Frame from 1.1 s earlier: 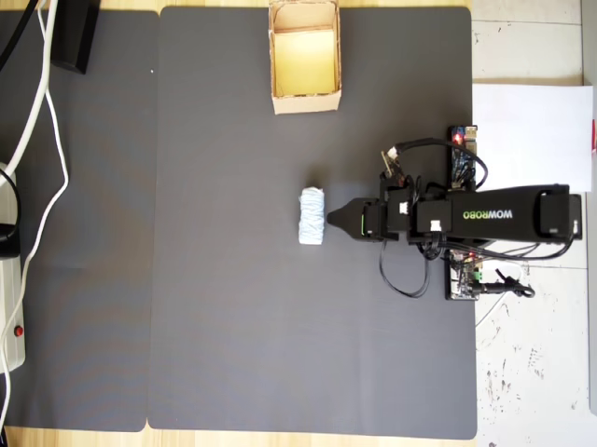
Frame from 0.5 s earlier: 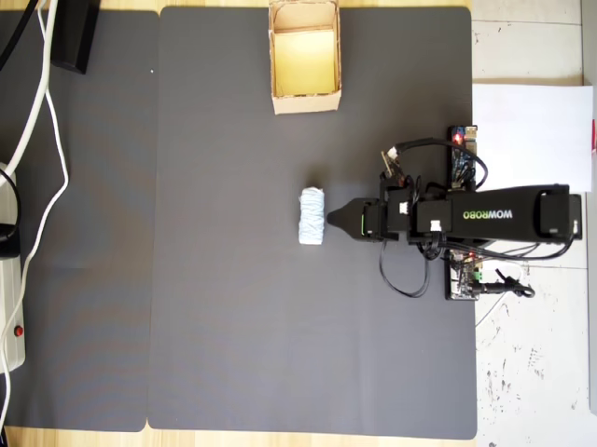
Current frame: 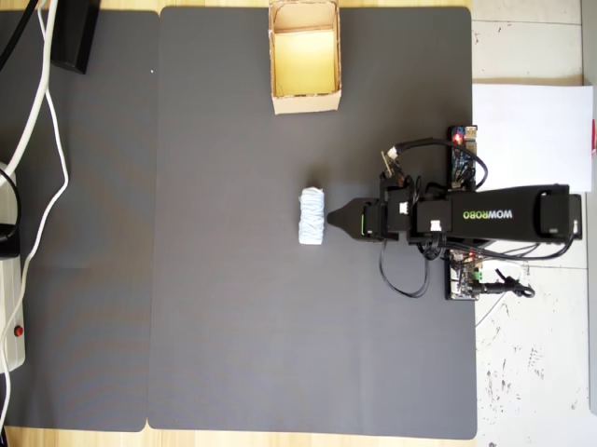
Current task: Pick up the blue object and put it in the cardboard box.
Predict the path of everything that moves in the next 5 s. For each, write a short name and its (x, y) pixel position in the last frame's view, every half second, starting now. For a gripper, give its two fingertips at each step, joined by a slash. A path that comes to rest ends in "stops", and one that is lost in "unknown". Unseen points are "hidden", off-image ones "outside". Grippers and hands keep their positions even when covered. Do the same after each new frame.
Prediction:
light blue spool of string: (312, 216) (312, 216) (312, 216) (312, 216) (312, 216) (312, 216) (312, 216) (311, 216) (310, 214) (308, 190) (305, 136)
black robot gripper: (327, 219)/(330, 219) (327, 219)/(330, 219) (327, 219)/(330, 219) (327, 219)/(330, 219) (327, 220)/(330, 220) (321, 218)/(338, 219) (308, 218)/(339, 219) (299, 219)/(333, 219) (298, 218)/(323, 217) (298, 189)/(319, 194) (296, 128)/(314, 143)

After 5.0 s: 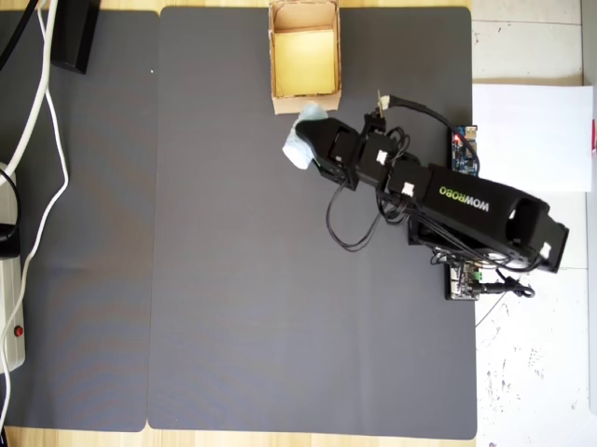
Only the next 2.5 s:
light blue spool of string: (305, 136) (312, 54) (295, 42) stops
black robot gripper: (296, 128)/(314, 143) (306, 39)/(318, 63) (305, 36)/(320, 79) (312, 102)/(323, 131) (319, 168)/(326, 182) (326, 234)/(329, 234)

